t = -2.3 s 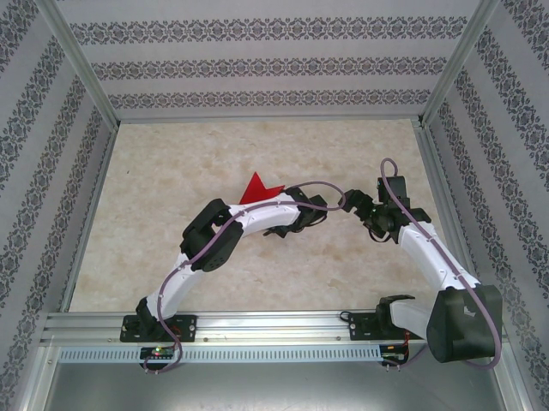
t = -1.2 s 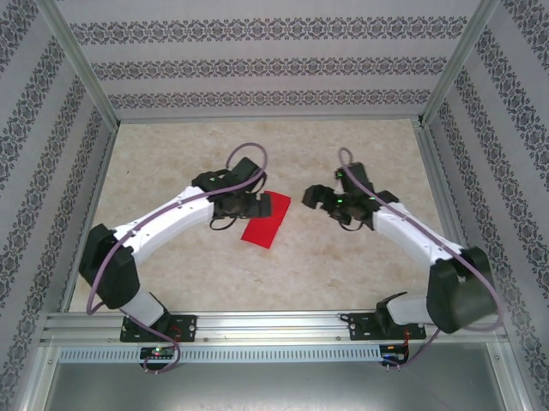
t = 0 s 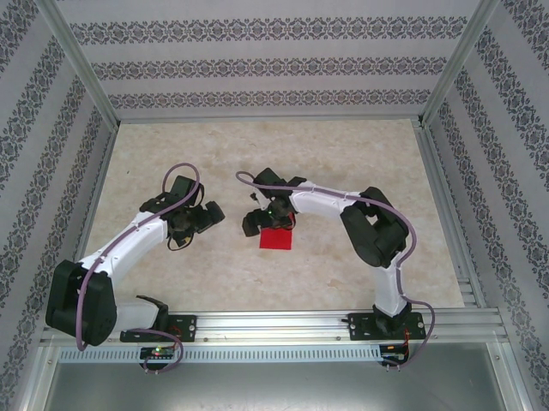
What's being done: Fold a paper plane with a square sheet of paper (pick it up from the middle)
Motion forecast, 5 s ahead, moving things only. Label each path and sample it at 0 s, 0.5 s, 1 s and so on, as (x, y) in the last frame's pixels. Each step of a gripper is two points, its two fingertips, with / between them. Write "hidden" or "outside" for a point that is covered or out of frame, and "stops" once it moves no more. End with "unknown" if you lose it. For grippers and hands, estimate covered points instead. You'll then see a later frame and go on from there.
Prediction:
robot's left gripper: (191, 236)/(217, 219) (221, 228)/(240, 218) (268, 220)/(279, 217) (268, 224)/(279, 220) (274, 223)/(281, 220) (275, 226)/(281, 223) (275, 217)/(281, 215) (271, 220)/(275, 219) (270, 220)/(274, 219) (267, 217)/(270, 216) (268, 216)/(269, 216)
robot's right gripper: (249, 233)/(271, 228) (277, 216)/(298, 219) (294, 234)/(310, 241) (293, 236)/(302, 242) (296, 238)/(300, 241) (294, 236)/(294, 236) (287, 228)/(287, 229) (283, 225)/(283, 226) (279, 223)/(279, 223) stops

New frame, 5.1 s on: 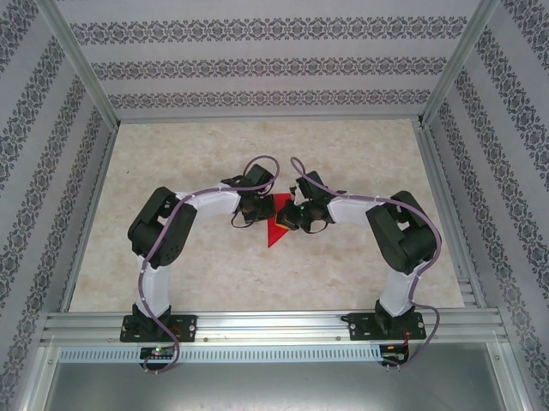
robot's left gripper: (268, 216)/(269, 216) (268, 216)/(269, 216) (269, 216)/(269, 216) (268, 216)/(269, 216) (268, 216)/(269, 216) (264, 212)/(265, 212) (255, 217)/(256, 217) (264, 221)/(264, 221) (268, 226)/(268, 225) stops

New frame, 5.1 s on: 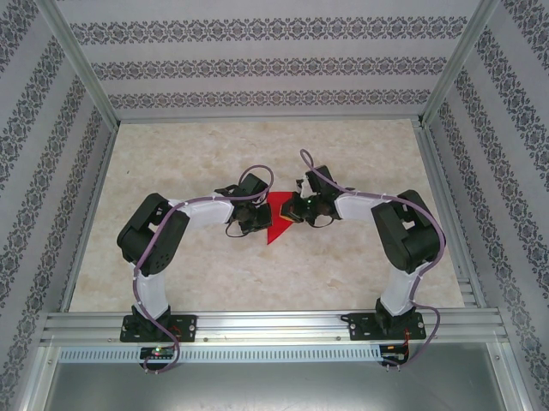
robot's left gripper: (267, 226)/(268, 226) (267, 226)/(268, 226) (272, 219)/(272, 219) (266, 225)/(274, 223) (268, 227)/(272, 226) (268, 226)/(268, 226) (267, 226)/(268, 226) (267, 226)/(268, 226) (267, 226)/(268, 226) (267, 223)/(271, 222) (278, 220)/(280, 219)
robot's right gripper: (280, 215)/(280, 215) (284, 226)/(285, 226) (284, 226)/(284, 226) (284, 226)/(284, 226) (284, 226)/(284, 226) (284, 225)/(284, 225) (283, 222)/(283, 222) (284, 224)/(284, 224) stops

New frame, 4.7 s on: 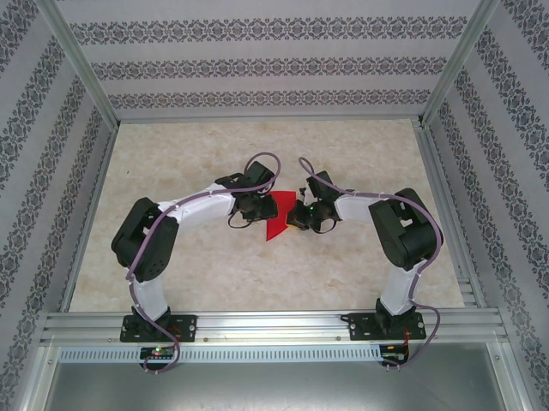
robot's left gripper: (267, 216)/(273, 215) (278, 227)/(280, 227) (272, 237)/(273, 237) (270, 239)/(272, 239) (267, 245)/(268, 245) (266, 241)/(267, 240) (271, 238)/(271, 238) stops
robot's right gripper: (287, 224)/(287, 224) (287, 224)/(287, 224) (287, 224)/(287, 224) (287, 224)/(287, 224) (287, 225)/(287, 225) (287, 225)/(287, 225) (287, 225)/(287, 225) (285, 220)/(285, 220) (276, 229)/(276, 229) stops

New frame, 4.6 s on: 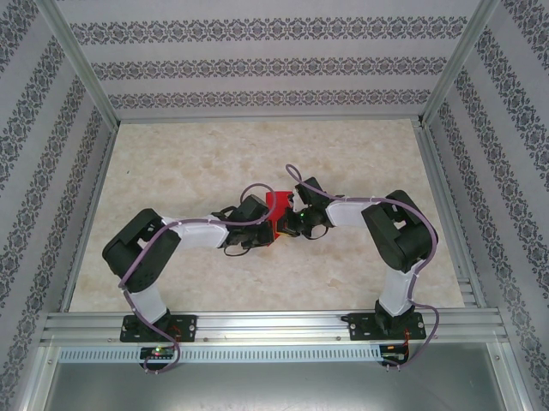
robot's left gripper: (270, 239)/(270, 239) (271, 239)/(272, 239) (273, 239)/(273, 239) (272, 241)/(272, 241) (270, 242)/(271, 242) (268, 244)/(268, 244) (266, 245)/(267, 245) (261, 228)/(265, 227) (259, 228)/(267, 226) (250, 227)/(272, 222) (249, 213)/(273, 214)
robot's right gripper: (276, 232)/(277, 232) (277, 232)/(277, 232) (277, 232)/(277, 232) (277, 232)/(277, 232) (278, 232)/(278, 232) (294, 215)/(294, 215) (299, 205)/(302, 206) (293, 218)/(299, 222) (283, 218)/(287, 220) (287, 212)/(287, 213) (286, 209)/(286, 209)

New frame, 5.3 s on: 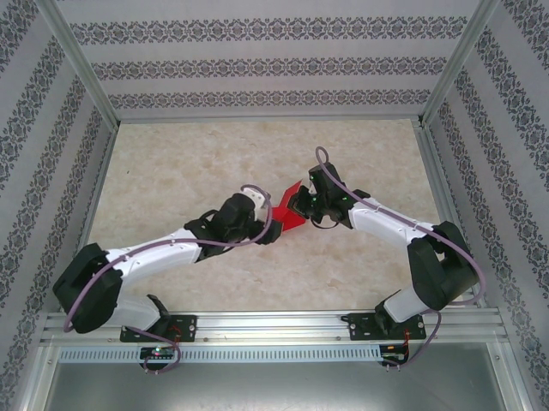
red paper sheet: (287, 210) (288, 208) (291, 209) (292, 213) (293, 214) (295, 216) (296, 220) (293, 222) stops
robot's left gripper: (257, 217)/(278, 225) (273, 221)/(282, 229) (276, 219)/(280, 222) (276, 220)/(279, 224) (278, 225)/(282, 229) (284, 230)/(285, 231) (286, 234)/(287, 234) (281, 234)/(282, 234) (280, 233)/(281, 233) (281, 230)/(283, 230) (276, 230)/(281, 230)
robot's right gripper: (288, 207)/(289, 208) (287, 205)/(287, 205) (287, 207)/(290, 210) (287, 210)/(293, 216) (289, 214)/(290, 215) (298, 202)/(307, 212) (302, 212)/(310, 219) (289, 220)/(295, 225) stops

